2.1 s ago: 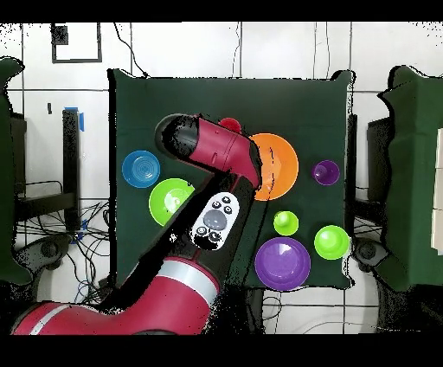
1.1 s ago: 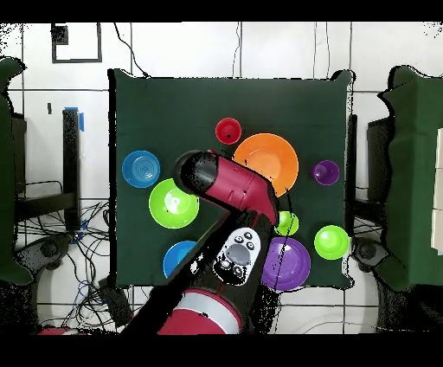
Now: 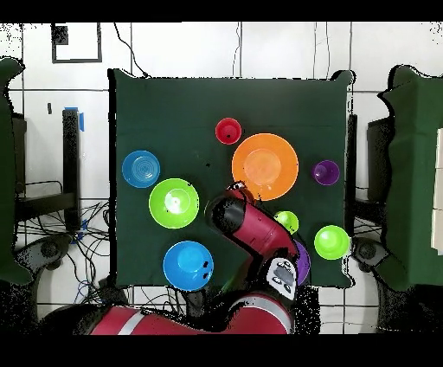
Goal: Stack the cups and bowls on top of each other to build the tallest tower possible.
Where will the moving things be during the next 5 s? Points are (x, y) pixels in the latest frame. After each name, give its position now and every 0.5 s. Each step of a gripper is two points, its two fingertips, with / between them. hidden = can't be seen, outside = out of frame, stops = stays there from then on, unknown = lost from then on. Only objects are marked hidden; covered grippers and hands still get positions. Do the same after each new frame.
large orange bowl: (265, 167) (261, 169) (259, 166) (261, 165) (258, 162) (257, 162) (254, 163) (250, 167) (245, 175) (240, 180) (237, 188)
gripper: (248, 188)/(255, 199) (246, 194)/(253, 205) (250, 193)/(257, 204) (249, 187)/(256, 198) (251, 188)/(253, 190) (250, 188)/(251, 190) (248, 188)/(250, 191) (242, 192)/(243, 194) (238, 201)/(239, 203) (235, 207)/(237, 209) (236, 216)/(237, 218)

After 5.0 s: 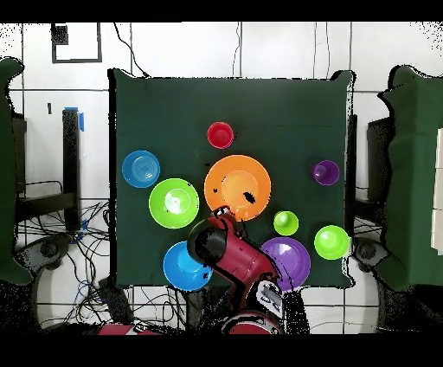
large orange bowl: (237, 188) (237, 196) (237, 206) (243, 214) stops
gripper: (236, 217)/(237, 219) (236, 226)/(238, 228) (239, 236)/(240, 238) (235, 241)/(242, 253) (236, 242)/(243, 254) (240, 242)/(247, 254) (257, 229)/(264, 242) (283, 224)/(290, 236) (299, 217)/(306, 230) (305, 215)/(313, 227) (307, 217)/(315, 228)

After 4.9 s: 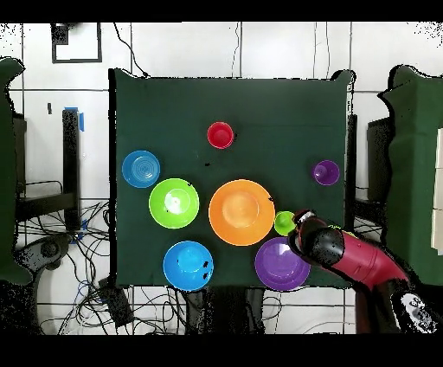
small green bowl: (332, 242) (332, 242) (332, 242) (332, 242) (332, 242) (336, 246) (330, 252) (336, 252) (337, 250) (339, 241) (335, 229)
gripper: (306, 216)/(314, 227) (306, 221)/(314, 231) (307, 225)/(316, 234) (308, 224)/(317, 233) (314, 226)/(323, 236) (319, 234)/(328, 243) (315, 239)/(323, 248) (330, 242)/(330, 242) (328, 238)/(328, 238) (329, 224)/(329, 224) (327, 214)/(327, 214)

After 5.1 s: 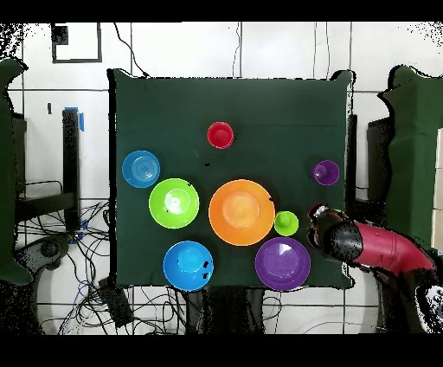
small green bowl: (334, 227) (316, 211) (284, 200) (265, 188) (260, 168) (258, 152) (249, 149) (237, 146) (227, 140) (222, 138) (221, 131)
gripper: (322, 209)/(322, 209) (301, 195)/(301, 195) (268, 188)/(268, 188) (251, 175)/(251, 175) (249, 152)/(249, 152) (247, 139)/(247, 139) (236, 141)/(236, 141) (226, 135)/(226, 135) (214, 130)/(214, 130) (210, 131)/(210, 131) (213, 122)/(213, 122)

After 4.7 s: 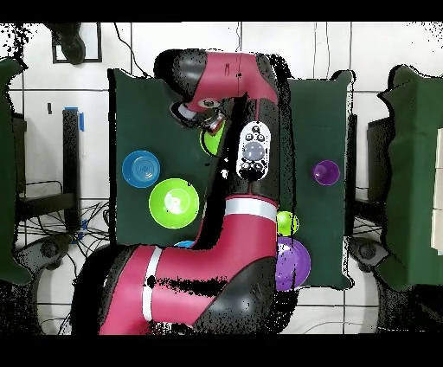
small green bowl: (220, 137) (221, 127) (218, 123) (215, 123) (217, 126) (217, 125) (218, 127) (218, 131) (219, 133) stops
gripper: (210, 131)/(210, 131) (213, 121)/(213, 121) (210, 114)/(210, 114) (207, 114)/(207, 114) (209, 118)/(209, 118) (210, 116)/(210, 116) (211, 118)/(211, 118) (211, 125)/(211, 125) (211, 126)/(211, 126) (210, 124)/(210, 124) (206, 124)/(206, 124)

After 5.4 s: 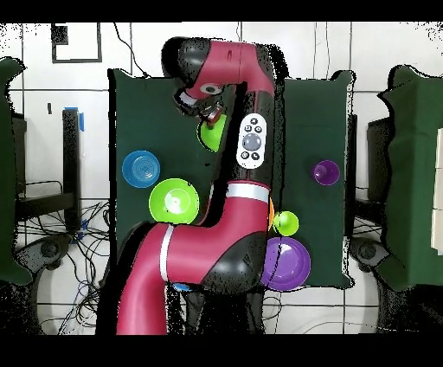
small green bowl: (216, 133) (217, 131) (219, 131) (216, 134) (211, 140) (204, 147) (203, 147) (205, 145) (211, 144) (214, 142) (215, 138)
gripper: (208, 125)/(208, 125) (209, 122)/(209, 122) (210, 124)/(210, 124) (208, 128)/(208, 128) (202, 137)/(202, 137) (196, 145)/(196, 145) (197, 142)/(197, 142) (199, 142)/(199, 142) (204, 137)/(204, 137) (208, 134)/(208, 134) (209, 131)/(209, 131)

